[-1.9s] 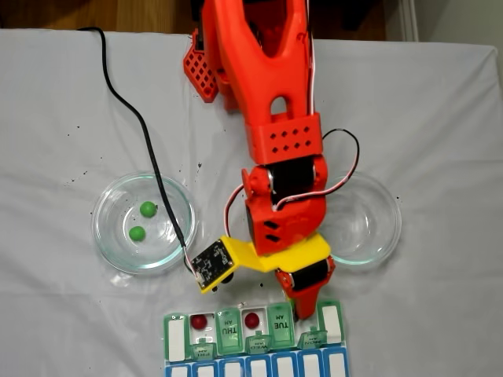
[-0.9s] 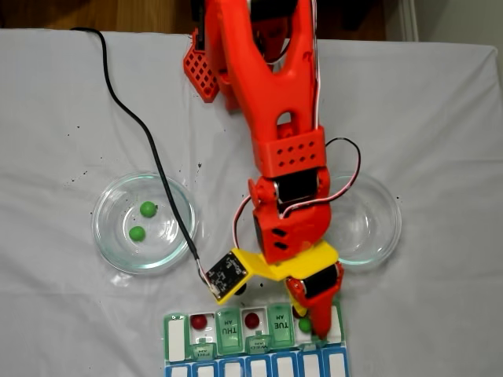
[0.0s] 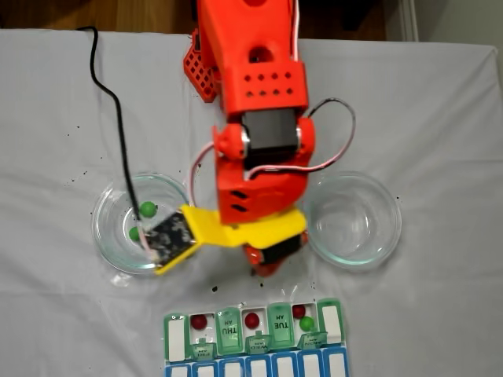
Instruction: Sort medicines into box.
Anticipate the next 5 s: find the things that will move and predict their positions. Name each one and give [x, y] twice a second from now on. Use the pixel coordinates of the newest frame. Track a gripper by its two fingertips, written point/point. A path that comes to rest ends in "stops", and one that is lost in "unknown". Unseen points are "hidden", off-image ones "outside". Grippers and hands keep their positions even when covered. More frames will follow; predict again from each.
gripper: [263, 276]/[263, 276] [201, 234]/[201, 234] [163, 221]/[163, 221] [150, 220]/[161, 242] [141, 206]/[151, 222] [142, 210]/[151, 223] [140, 199]/[150, 212] [143, 199]/[153, 212] [141, 201]/[156, 219] [132, 204]/[150, 221] [142, 202]/[161, 220]

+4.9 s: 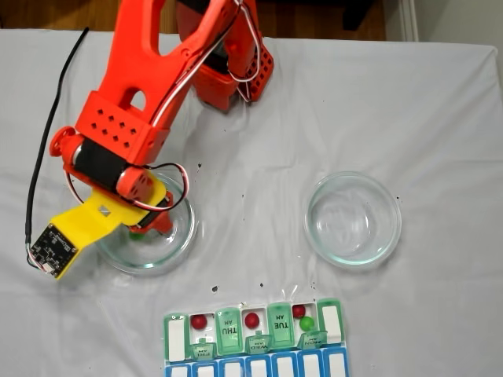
green pill: hidden hidden hidden hidden hidden hidden [227, 302] [249, 316] [251, 319] [254, 323] [256, 331]
gripper: [141, 202]/[160, 221] [151, 202]/[170, 221] [148, 207]/[167, 226] [145, 210]/[165, 229] [148, 209]/[154, 215] [162, 231]/[167, 239] [237, 317]/[241, 325] [251, 317]/[255, 325] [251, 321]/[255, 328] [253, 323]/[258, 331] [253, 320]/[264, 339]

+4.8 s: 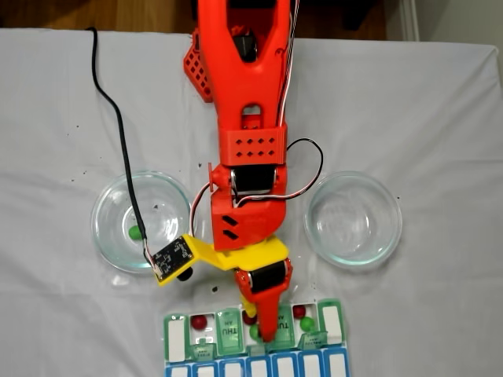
green pill: [136, 232] [136, 232] [136, 232] [136, 232] [136, 232] [136, 232] [137, 233] [138, 244] [130, 243] stops
gripper: [253, 322]/[263, 338] [227, 303]/[227, 303] [161, 253]/[161, 253] [135, 225]/[138, 232] [137, 217]/[146, 233] [132, 228]/[142, 246] [134, 228]/[147, 250] [136, 230]/[149, 251] [132, 235]/[144, 255] [121, 242]/[130, 256] [126, 239]/[131, 246]

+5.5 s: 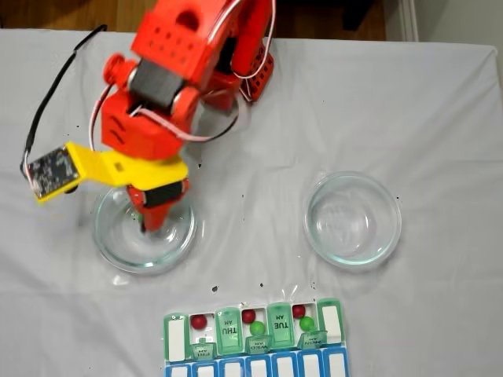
green pill: [144, 218] hidden hidden hidden hidden hidden [200, 338] stops
gripper: [141, 218]/[145, 225] [181, 285]/[183, 293] [200, 314]/[201, 322] [199, 323]/[200, 331] [199, 328]/[200, 336] [200, 327]/[199, 345] [199, 338]/[199, 338] [308, 358]/[308, 358] [313, 341]/[313, 341] [302, 342]/[302, 342] [315, 362]/[315, 362]

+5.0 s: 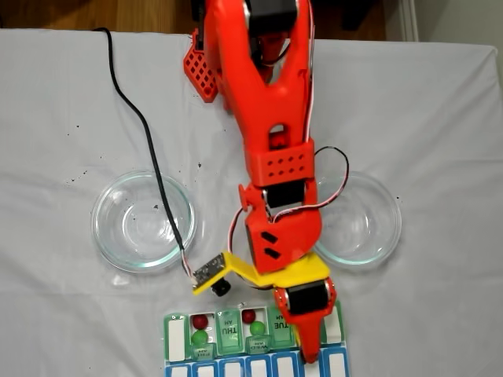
green MON lid: [312, 339] [309, 328] [307, 326] stops
green WED lid: [259, 343] [259, 343] [259, 343] [259, 343] [259, 343] [258, 342] [257, 336] [256, 333] [255, 330] stops
gripper: [315, 362]/[315, 362] [313, 326]/[313, 326] [304, 303]/[304, 303] [305, 299]/[305, 299] [291, 357]/[291, 357] [256, 368]/[256, 368] [252, 342]/[252, 342] [250, 315]/[250, 315] [260, 315]/[260, 315] [261, 297]/[262, 297] [264, 317]/[264, 317]

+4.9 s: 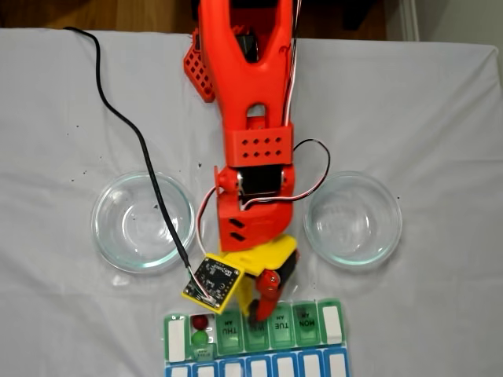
green FRI lid: [204, 351] [204, 351] [202, 345] [202, 341] [202, 337] [202, 337] [202, 342] [203, 346] [203, 344] [203, 339] [203, 336]
gripper: [264, 303]/[264, 303] [202, 367]/[202, 367] [203, 371]/[203, 371] [205, 363]/[205, 363] [207, 338]/[207, 338] [220, 330]/[220, 330] [205, 351]/[205, 351] [221, 345]/[221, 345] [201, 357]/[201, 357] [189, 358]/[189, 358] [197, 336]/[197, 336]

